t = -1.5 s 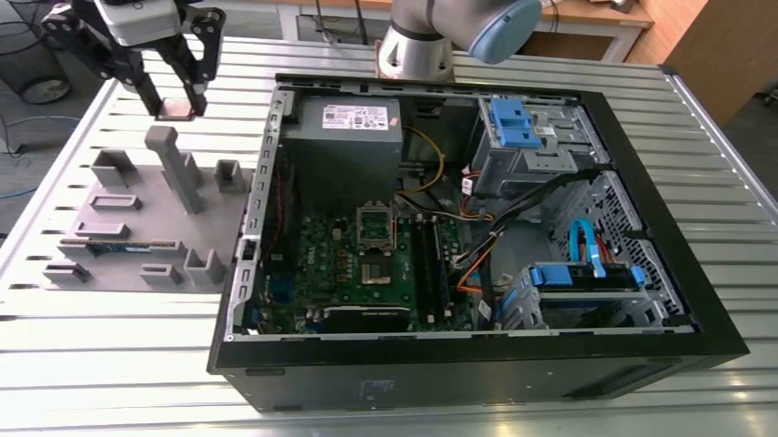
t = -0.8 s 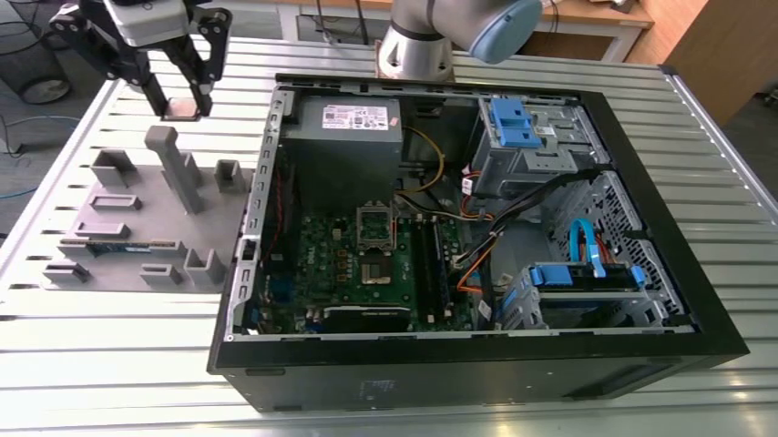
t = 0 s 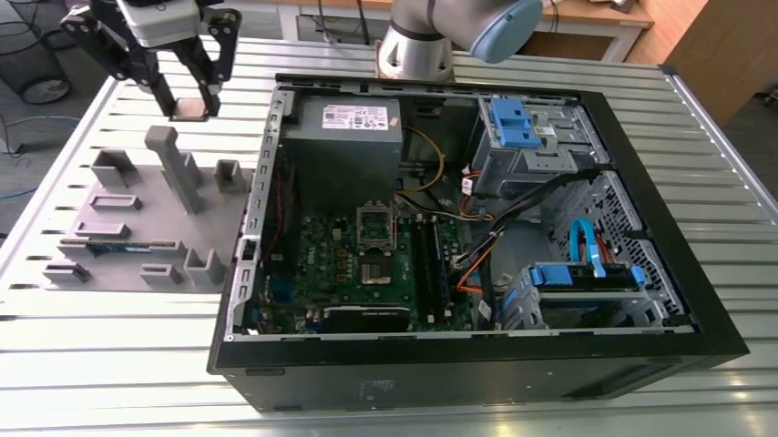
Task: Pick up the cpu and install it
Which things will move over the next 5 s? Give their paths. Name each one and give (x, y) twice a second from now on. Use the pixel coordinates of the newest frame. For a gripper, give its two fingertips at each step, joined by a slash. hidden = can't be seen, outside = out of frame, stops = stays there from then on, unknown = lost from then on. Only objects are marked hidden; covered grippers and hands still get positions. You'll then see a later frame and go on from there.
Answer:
square silver CPU: (190, 109) (195, 110) (201, 110) (206, 110) (211, 110) (216, 110) (221, 110) (226, 111) (231, 112) (236, 112) (242, 112)
gripper: (218, 118)/(181, 119) (223, 118)/(187, 119) (229, 119)/(192, 119) (234, 119)/(198, 119) (239, 119)/(202, 119) (244, 119)/(207, 119) (248, 119)/(212, 120) (253, 119)/(217, 120) (258, 119)/(222, 120) (263, 119)/(227, 120) (268, 119)/(231, 120)

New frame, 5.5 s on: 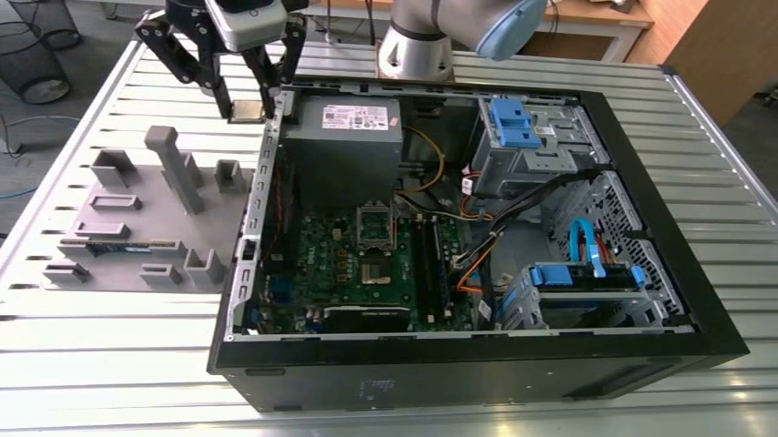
square silver CPU: (247, 112) (254, 112) (262, 112) (268, 113) (275, 113) (282, 113) (289, 113) (295, 113) (303, 113) (311, 114) (319, 114)
gripper: (273, 119)/(236, 120) (279, 120)/(242, 120) (286, 120)/(249, 120) (292, 120)/(256, 120) (299, 120)/(263, 121) (305, 120)/(270, 121) (312, 120)/(276, 121) (319, 120)/(283, 121) (326, 120)/(290, 121) (333, 121)/(298, 121) (340, 121)/(305, 121)

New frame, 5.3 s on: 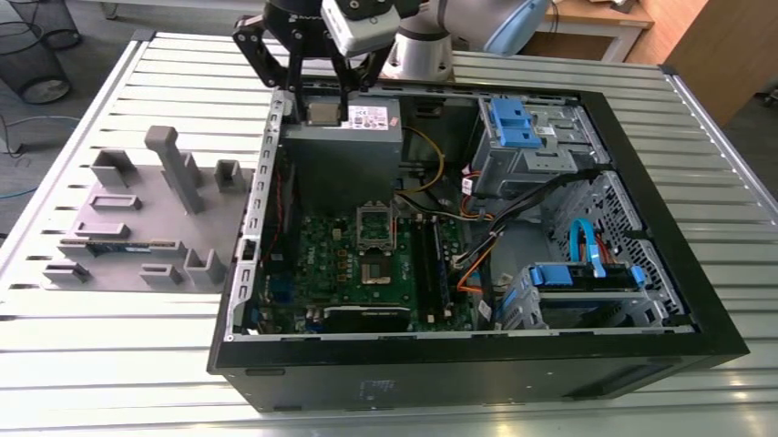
square silver CPU: (323, 114) (332, 114) (338, 115) (342, 115) (342, 115) (343, 115) (344, 117) (346, 120) (349, 124) (350, 133) (350, 142)
gripper: (345, 121)/(310, 121) (353, 121)/(318, 122) (359, 121)/(324, 122) (362, 121)/(327, 122) (362, 121)/(327, 122) (363, 122)/(328, 123) (364, 123)/(329, 124) (368, 124)/(333, 125) (370, 130)/(335, 131) (370, 138)/(335, 139) (371, 148)/(335, 149)

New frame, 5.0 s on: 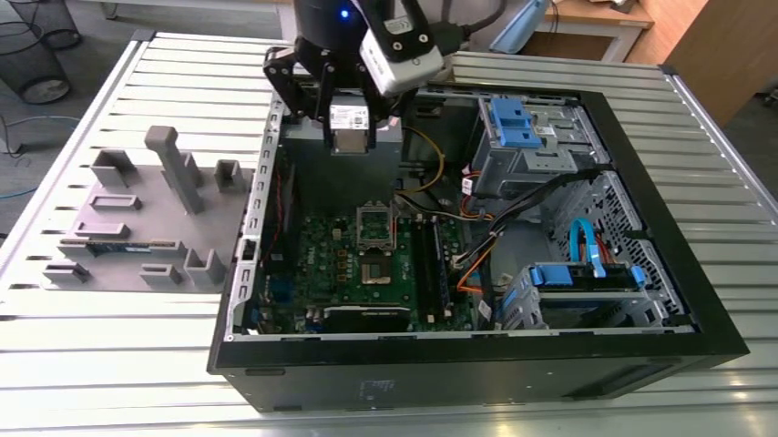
square silver CPU: (350, 142) (350, 153) (351, 165) (354, 175) (357, 186) (368, 191) (377, 196) (380, 198) stops
gripper: (371, 148)/(335, 149) (371, 159)/(335, 160) (371, 172)/(334, 173) (372, 186)/(335, 187) (379, 192)/(342, 193) (389, 196)/(353, 197) (399, 200)/(363, 202) stops

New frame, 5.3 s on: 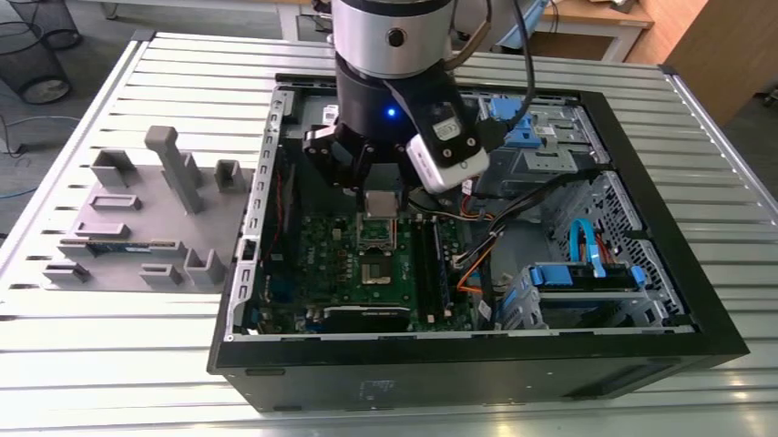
square silver CPU: (382, 204) (381, 208) (381, 210) (378, 210) (377, 210) (377, 211) (377, 214) (376, 218) (376, 222) stops
gripper: (401, 208)/(366, 209) (400, 213)/(366, 215) (400, 214)/(366, 215) (398, 214)/(363, 215) (397, 214)/(362, 215) (397, 215)/(362, 215) (396, 218)/(362, 219) (395, 222)/(362, 222) (395, 226)/(362, 227) stops

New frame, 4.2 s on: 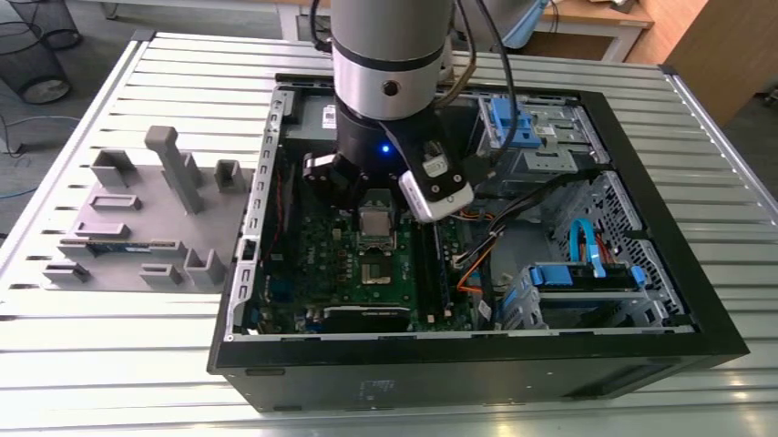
square silver CPU: (376, 223) (375, 226) (374, 228) (374, 231) (374, 233) (374, 235) (373, 237) (372, 241) (371, 244) (371, 249) (370, 252)
gripper: (395, 227)/(362, 228) (394, 230)/(362, 231) (394, 232)/(362, 233) (394, 234)/(362, 235) (393, 236)/(362, 237) (393, 238)/(361, 239) (391, 241)/(360, 242) (391, 244)/(360, 245) (390, 248)/(360, 248) (390, 252)/(359, 252) (389, 255)/(359, 255)

